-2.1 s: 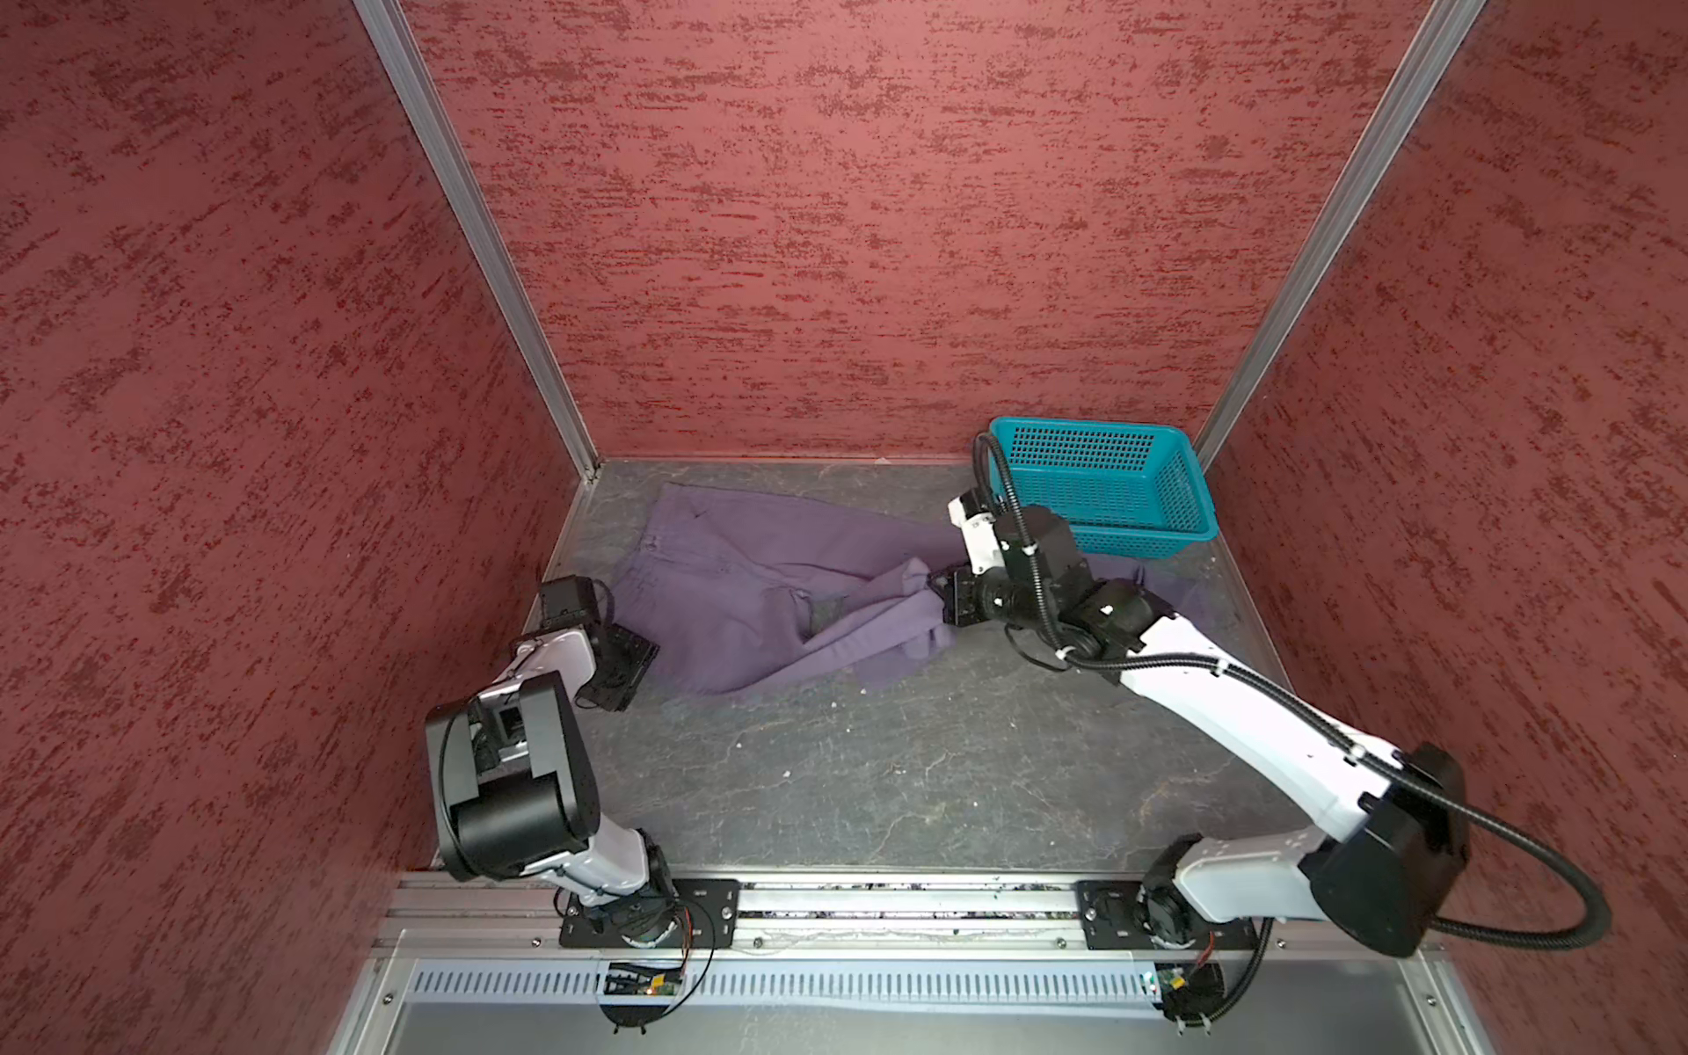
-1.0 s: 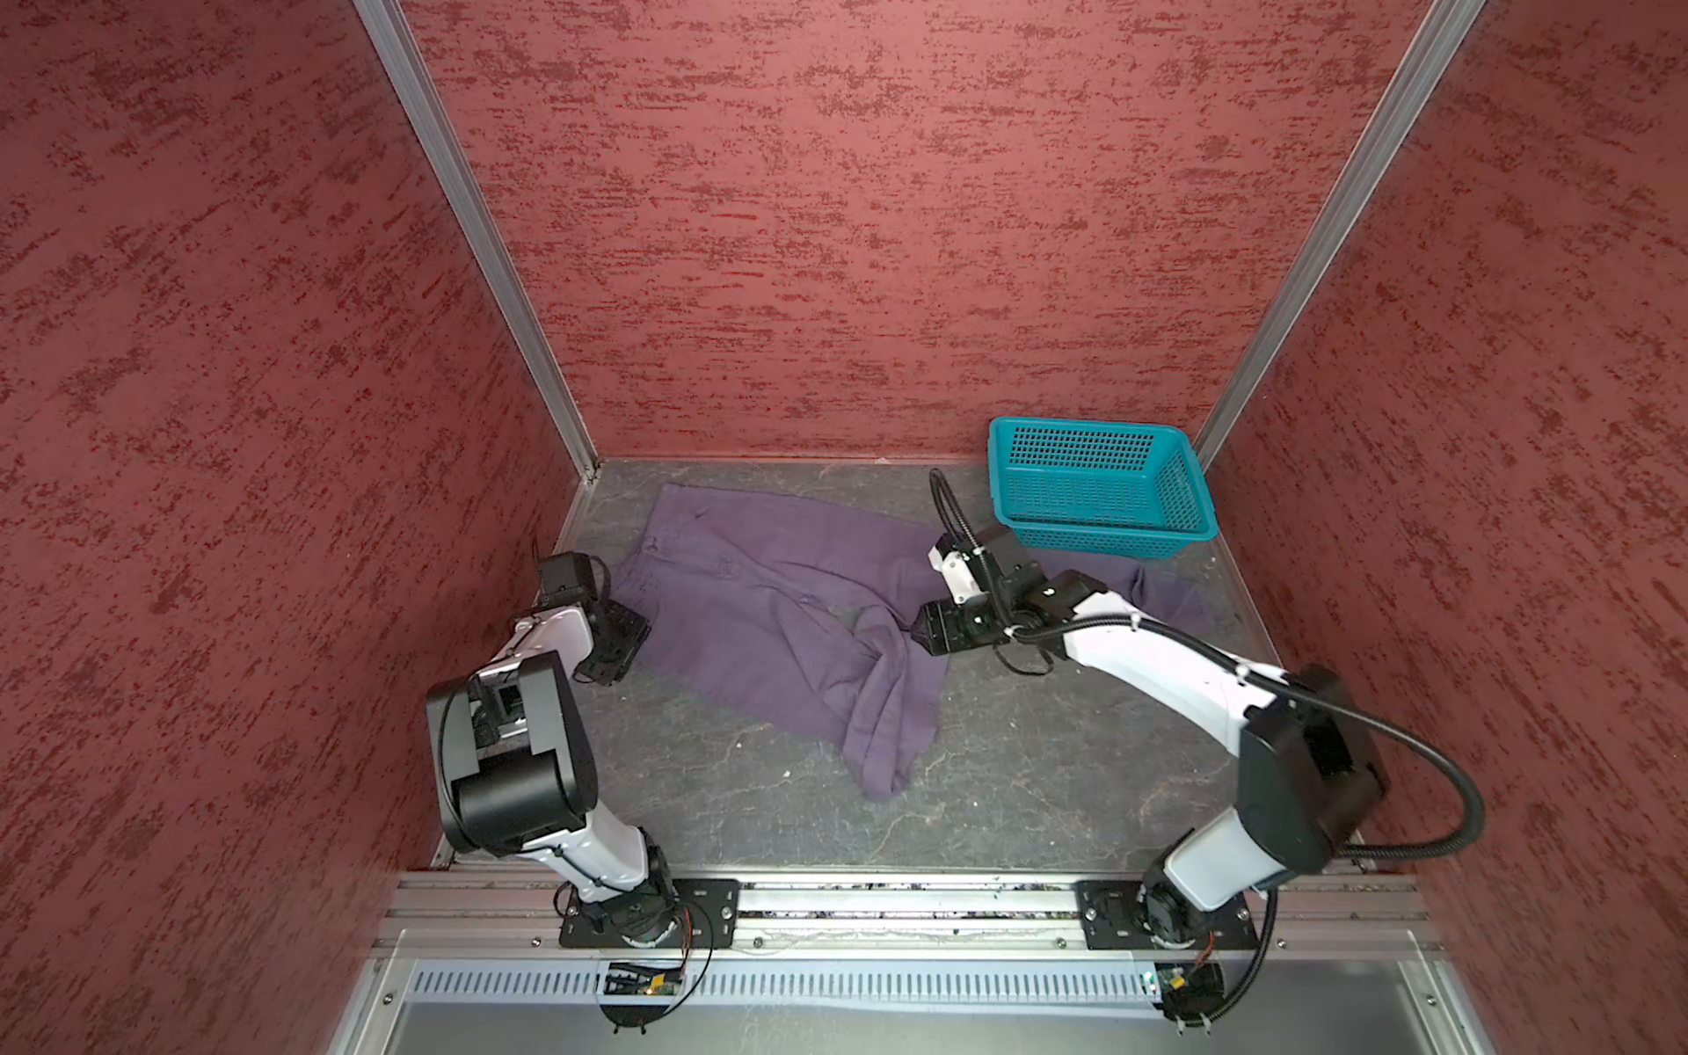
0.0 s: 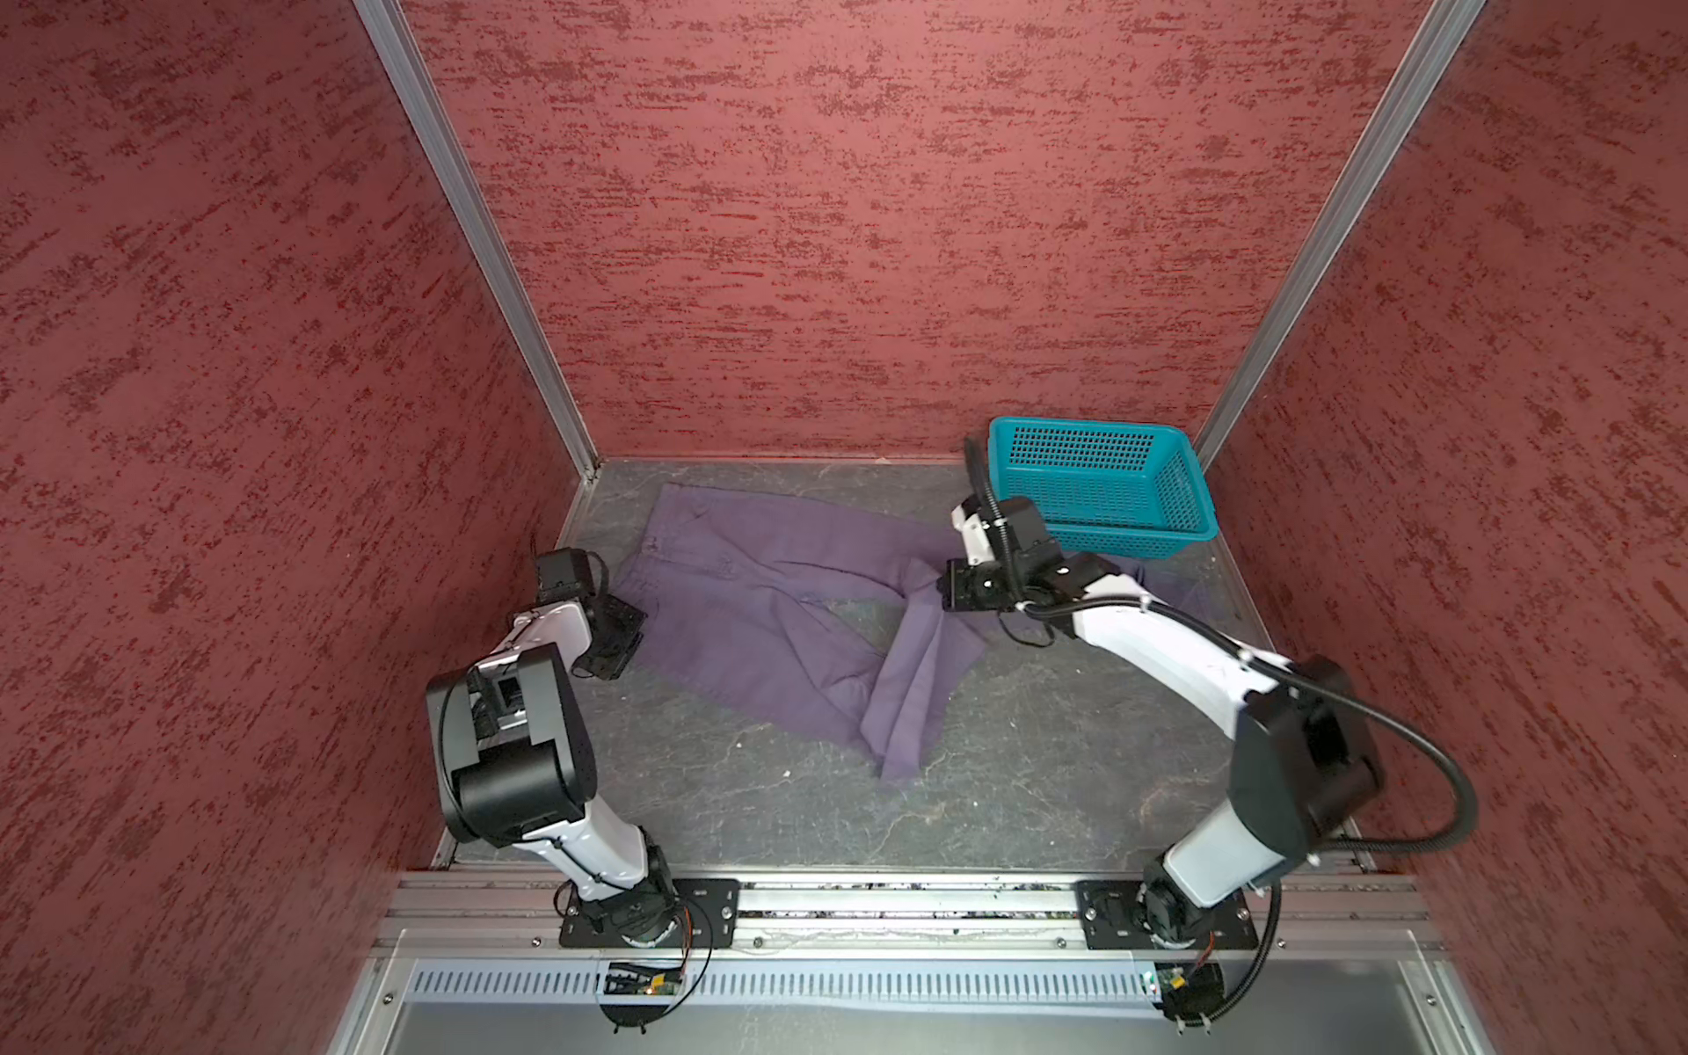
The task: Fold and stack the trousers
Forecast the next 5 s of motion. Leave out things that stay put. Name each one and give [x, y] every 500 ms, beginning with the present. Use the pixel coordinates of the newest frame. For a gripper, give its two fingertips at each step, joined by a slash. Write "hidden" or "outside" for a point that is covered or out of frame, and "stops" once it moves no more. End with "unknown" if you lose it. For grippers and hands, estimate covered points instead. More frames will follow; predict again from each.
purple trousers: [844, 604] [856, 605] [882, 626] [891, 636] [891, 636] [887, 641] [875, 654] stops
robot's left gripper: [637, 642]/[637, 642] [624, 642]/[624, 641] [607, 676]/[616, 658] [629, 665]/[652, 628] [637, 657]/[651, 634] [609, 682]/[609, 681] [542, 716]/[549, 688] [583, 679]/[598, 645] [680, 595]/[688, 586] [710, 576]/[717, 569] [710, 577]/[719, 568]
robot's right gripper: [940, 586]/[940, 586] [1154, 609]/[1155, 609] [1216, 679]/[1244, 707] [1173, 673]/[1181, 683] [1131, 670]/[1172, 709] [1159, 677]/[1160, 677] [1153, 676]/[1153, 677] [1145, 620]/[1163, 634] [1112, 626]/[1114, 627] [1120, 638]/[1121, 639] [1153, 600]/[1172, 613]

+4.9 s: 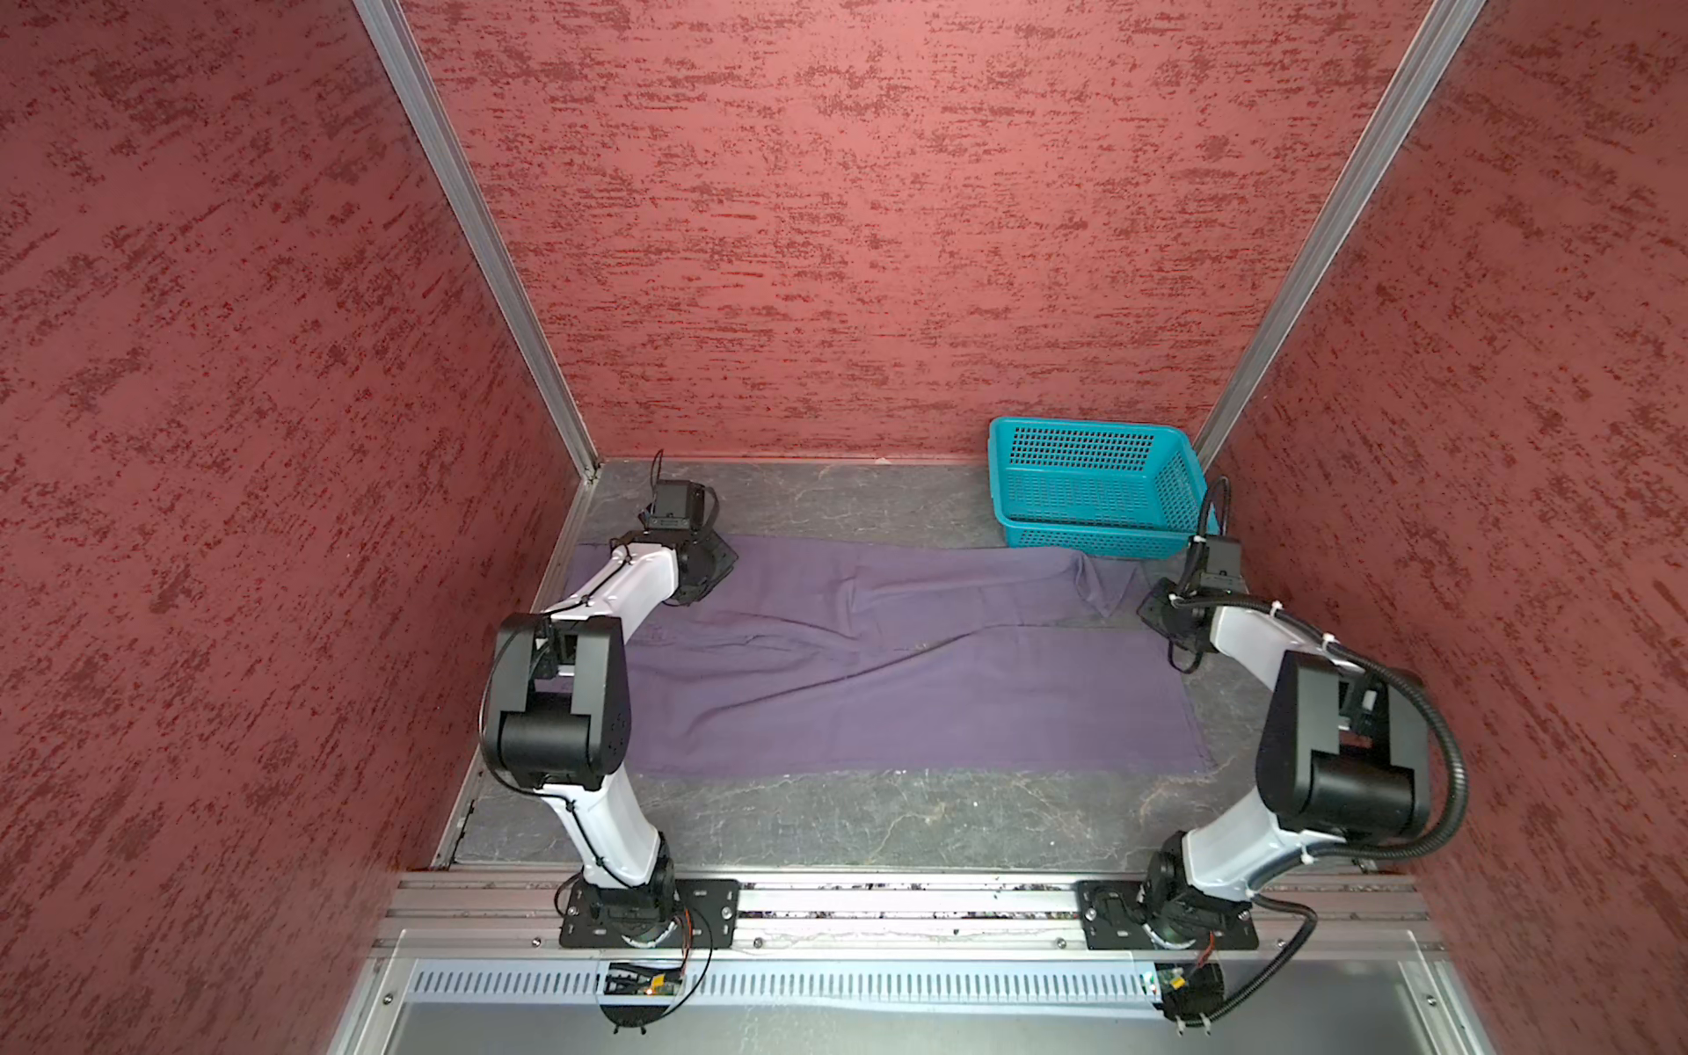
purple trousers: [870, 659] [870, 659] [870, 659] [884, 681] stops
robot's left gripper: [711, 575]/[720, 566] [694, 603]/[703, 594] [686, 610]/[694, 600] [636, 662]/[644, 650] [618, 659]/[636, 633] [647, 574]/[683, 537] [660, 564]/[674, 551] [637, 572]/[637, 572] [643, 564]/[647, 560] [661, 532]/[694, 505] [685, 536]/[686, 536]
robot's right gripper: [1154, 612]/[1169, 623] [1134, 591]/[1163, 611] [1153, 617]/[1154, 618] [1196, 684]/[1196, 685] [1164, 655]/[1187, 673] [1127, 666]/[1164, 688] [1158, 649]/[1158, 649] [1199, 591]/[1204, 595] [1185, 594]/[1204, 609] [1176, 608]/[1197, 625] [1173, 609]/[1196, 628]

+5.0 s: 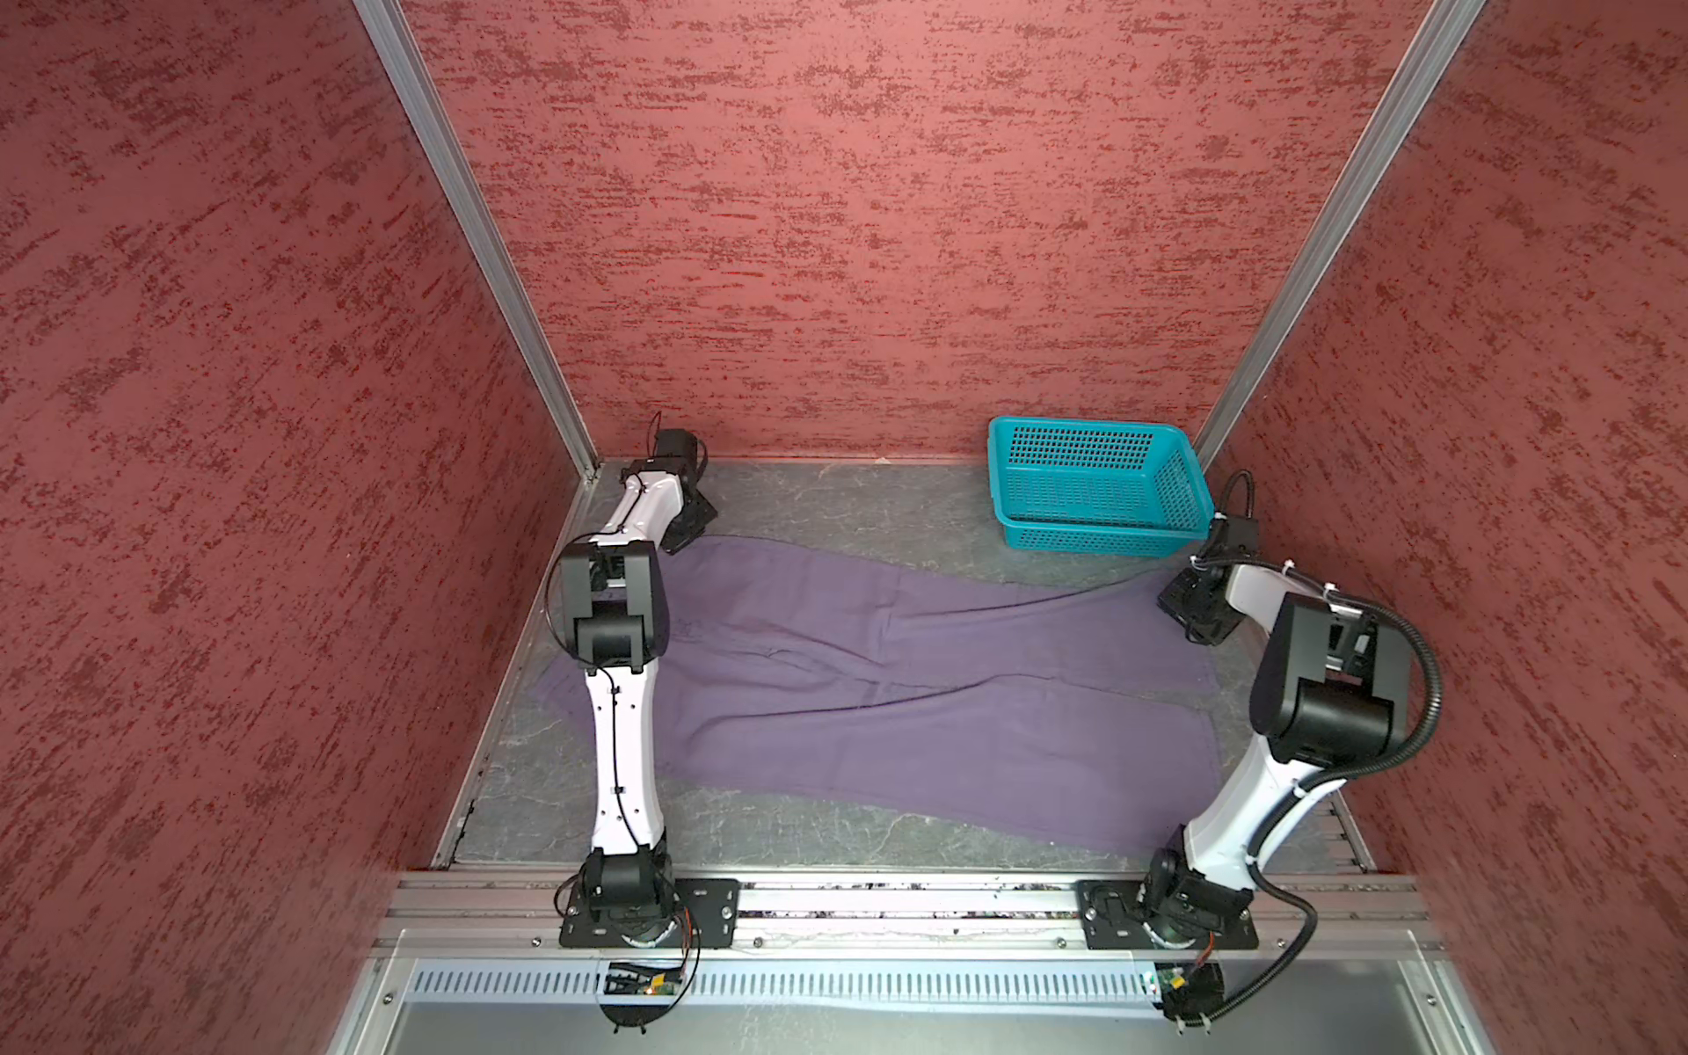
robot's left gripper: [685, 536]/[685, 536] [645, 549]/[647, 548] [637, 551]/[663, 523] [629, 634]/[661, 593] [634, 644]/[666, 602] [644, 662]/[674, 622] [647, 659]/[675, 622] [651, 662]/[678, 626] [655, 658]/[679, 626] [653, 655]/[677, 623] [676, 646]/[700, 612]
robot's right gripper: [1173, 609]/[1196, 628] [1173, 613]/[1195, 634] [1180, 629]/[1210, 657] [1163, 678]/[1208, 733] [1210, 722]/[1241, 792] [1220, 765]/[1241, 814] [1239, 763]/[1239, 763] [1216, 730]/[1238, 770] [1213, 731]/[1214, 732] [1227, 712]/[1239, 732] [1225, 718]/[1258, 789]

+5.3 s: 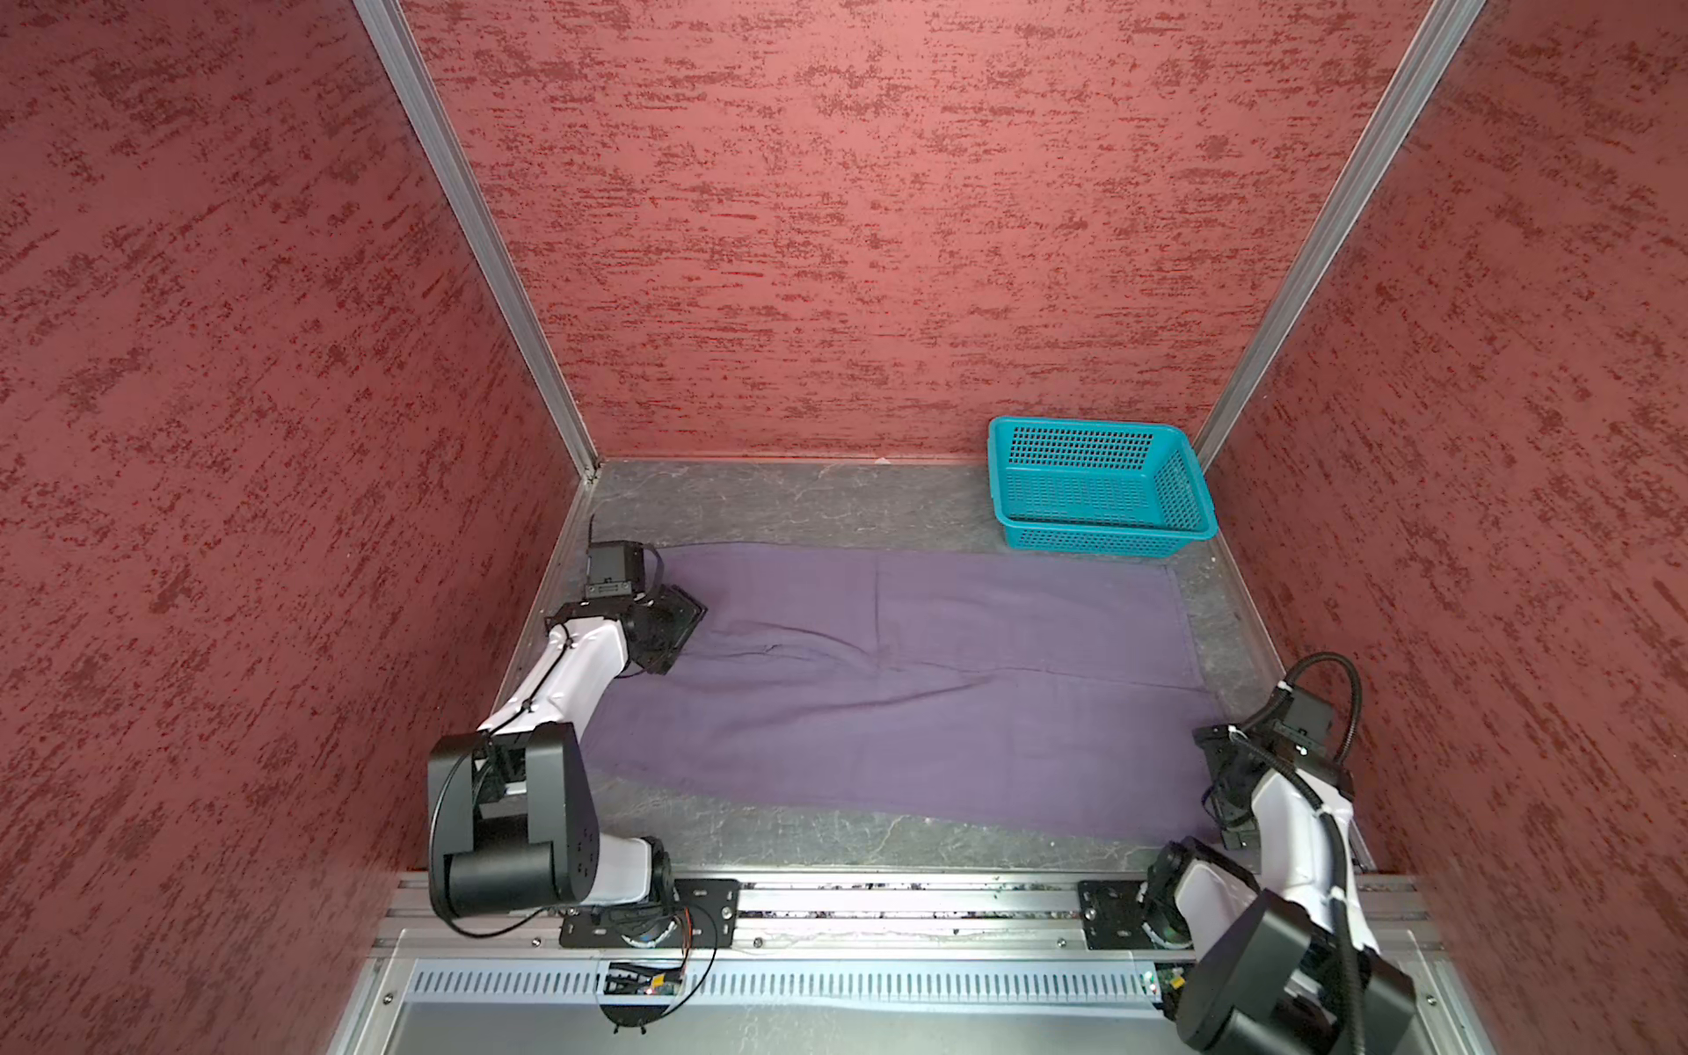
purple trousers: [889, 686] [889, 686] [889, 686] [887, 685] [884, 683] [881, 680] [880, 678] [878, 675] [879, 647] [882, 639] [885, 633]
robot's left gripper: [681, 646]/[703, 612] [683, 658]/[704, 623] [678, 658]/[696, 624] [678, 656]/[695, 621] [646, 654]/[670, 610] [602, 750]/[624, 691] [599, 771]/[620, 713] [606, 738]/[606, 737] [527, 683]/[528, 680] [546, 643]/[547, 640] [566, 605]/[567, 601]
robot's right gripper: [1210, 752]/[1231, 826] [1223, 769]/[1242, 845] [1231, 779]/[1246, 850] [1239, 762]/[1243, 791] [1219, 753]/[1219, 756] [1206, 709]/[1206, 713] [1203, 708]/[1204, 711] [1207, 701]/[1207, 704] [1245, 647]/[1246, 650] [1250, 636]/[1250, 640] [1251, 617]/[1251, 620]

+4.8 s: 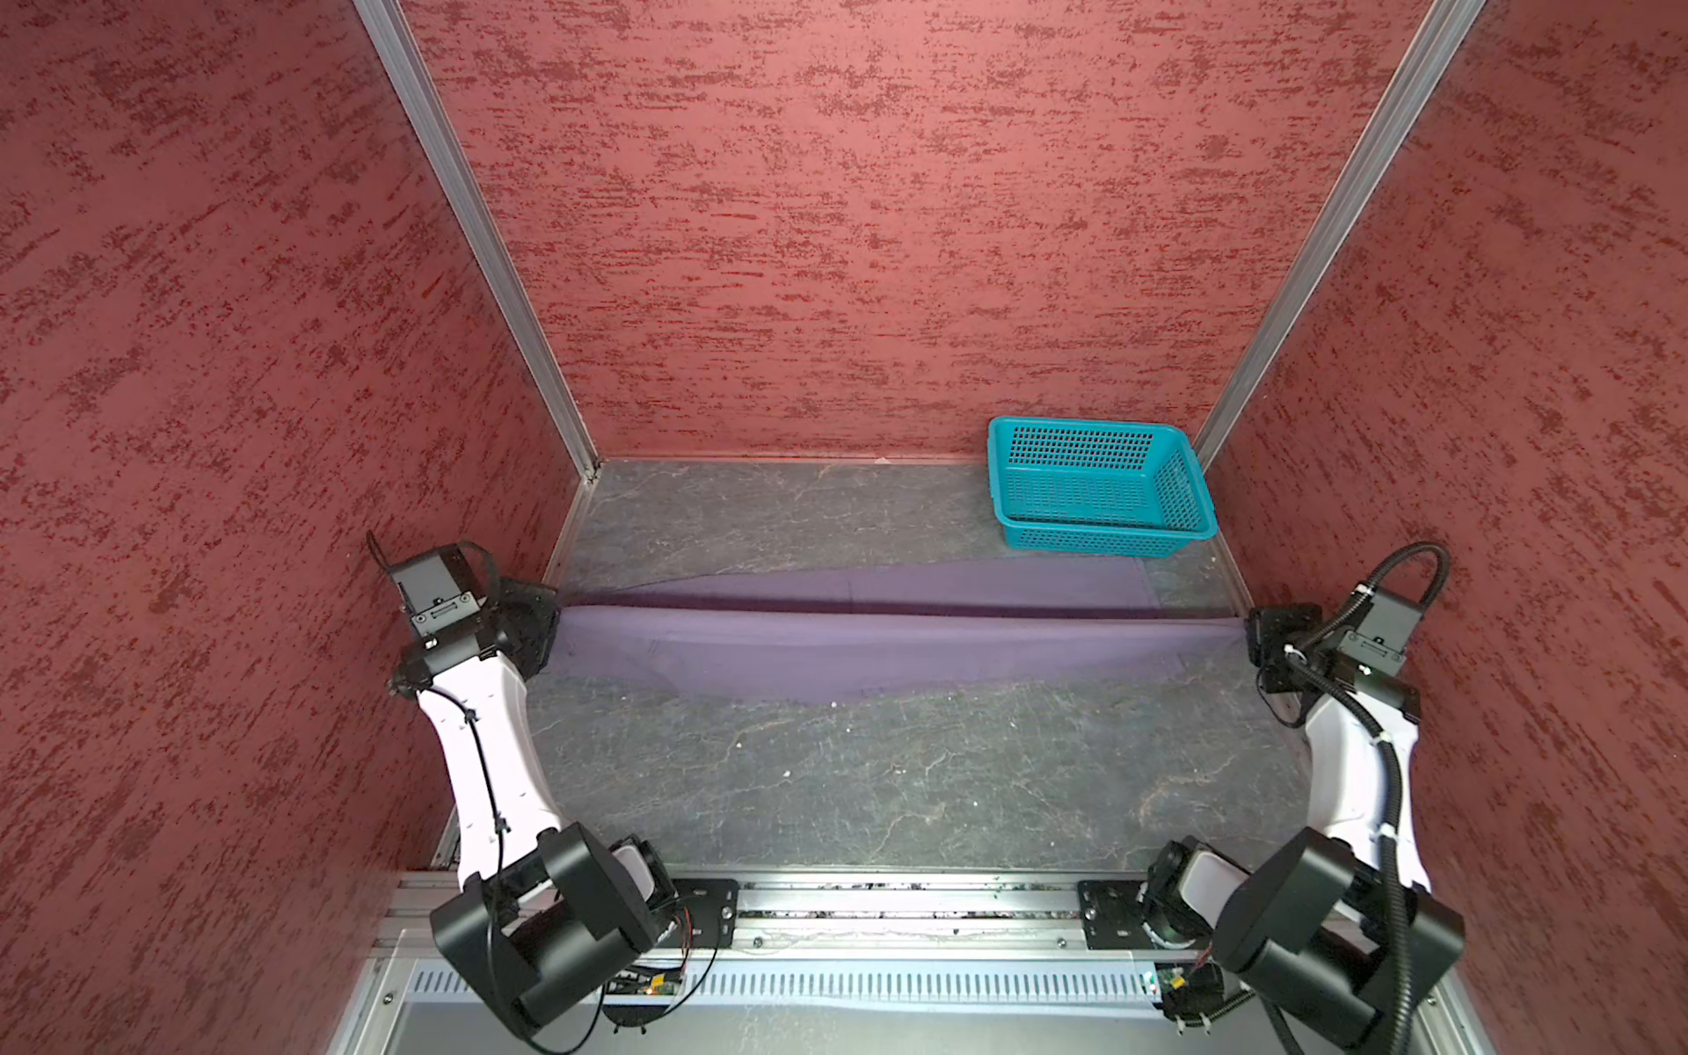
robot's left gripper: [550, 611]/[551, 608] [566, 599]/[567, 595] [527, 625]/[528, 622] [555, 622]/[556, 619] [584, 614]/[585, 610] [588, 603]/[590, 600] [561, 602]/[579, 567] [565, 595]/[585, 558] [606, 670]/[614, 653] stops
robot's right gripper: [1252, 622]/[1252, 626] [1247, 619]/[1247, 623] [1250, 618]/[1250, 622] [1241, 631]/[1241, 634] [1207, 640]/[1207, 643] [1184, 572]/[1184, 575] [1185, 570]/[1183, 594] [1186, 599]/[1189, 628] [1186, 634]/[1196, 662] [1174, 634]/[1174, 634] [1214, 624]/[1214, 625]

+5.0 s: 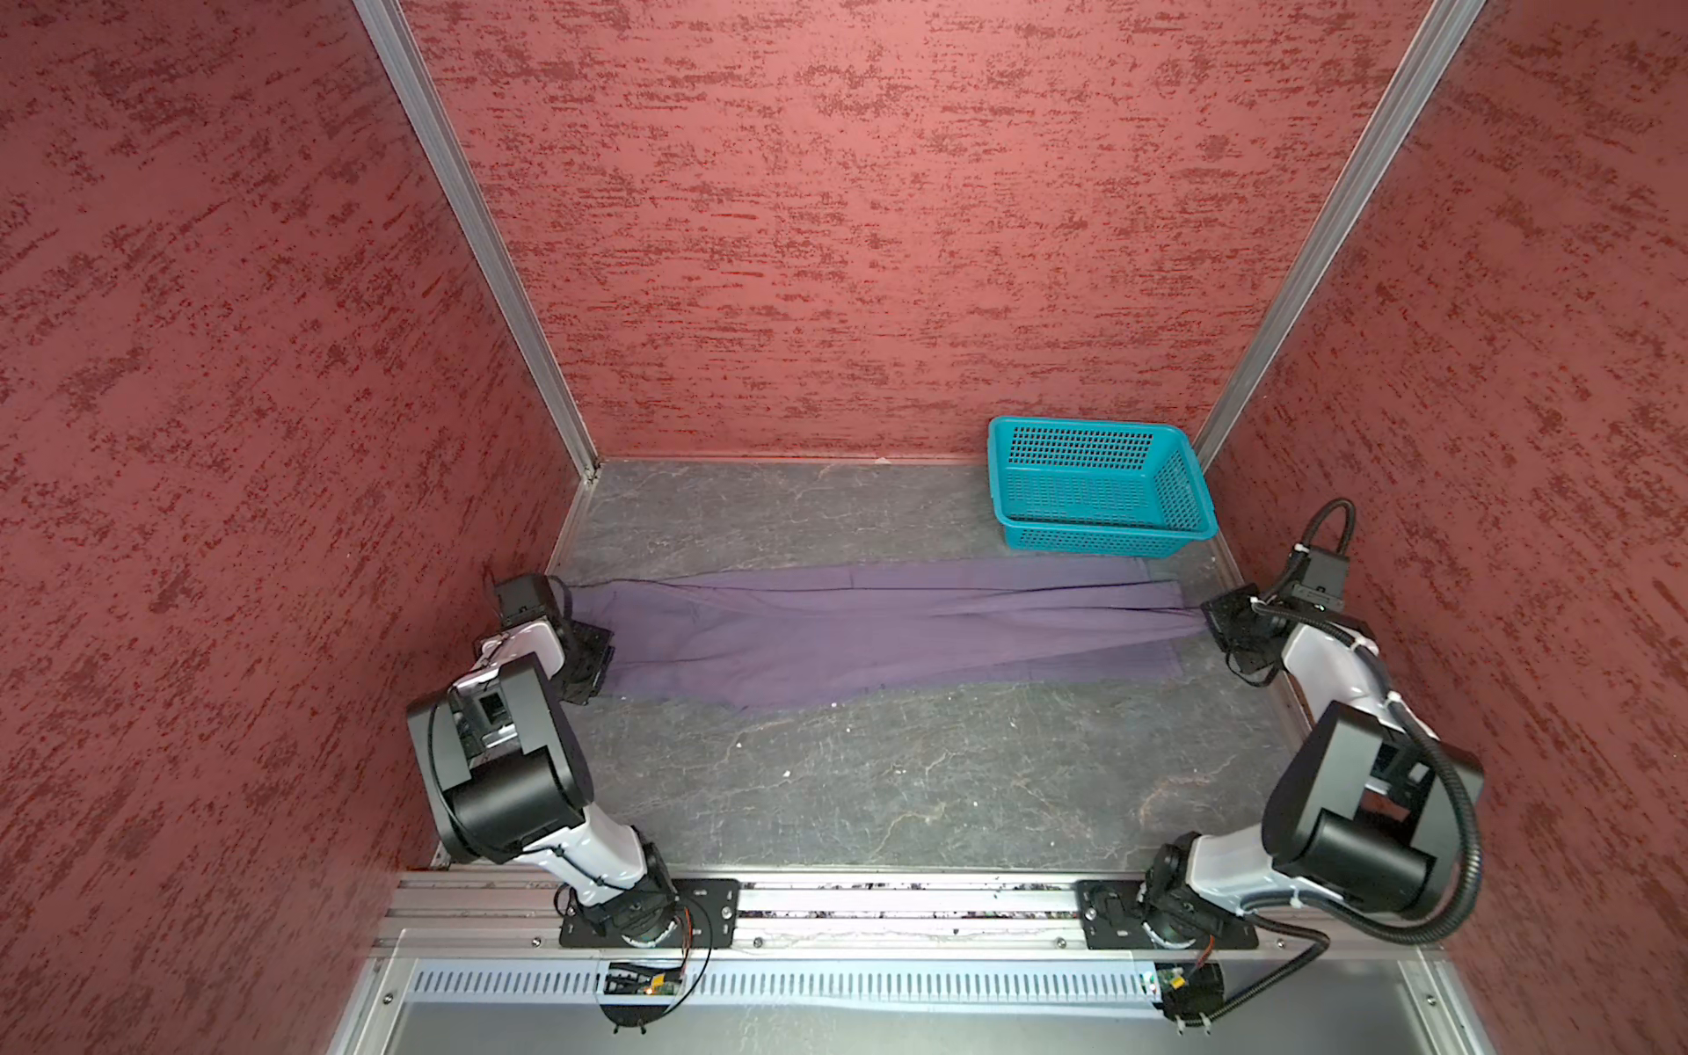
robot's left gripper: [602, 674]/[606, 662] [577, 650]/[583, 635] [703, 606]/[710, 600] [773, 623]/[779, 618] [768, 535]/[773, 530] [782, 579]/[789, 573] [798, 646]/[807, 639] [792, 674]/[802, 667] [850, 640]/[860, 635] [861, 637]/[871, 632] [856, 582]/[866, 577]
robot's right gripper: [1214, 624]/[1214, 625] [1199, 659]/[1214, 685] [1189, 641]/[1189, 641] [1174, 625]/[1174, 625] [1180, 561]/[1180, 561] [1155, 615]/[1155, 616] [1156, 667]/[1156, 667] [1186, 691]/[1186, 692] [1145, 657]/[1145, 657] [1114, 643]/[1115, 643] [1119, 599]/[1119, 599]

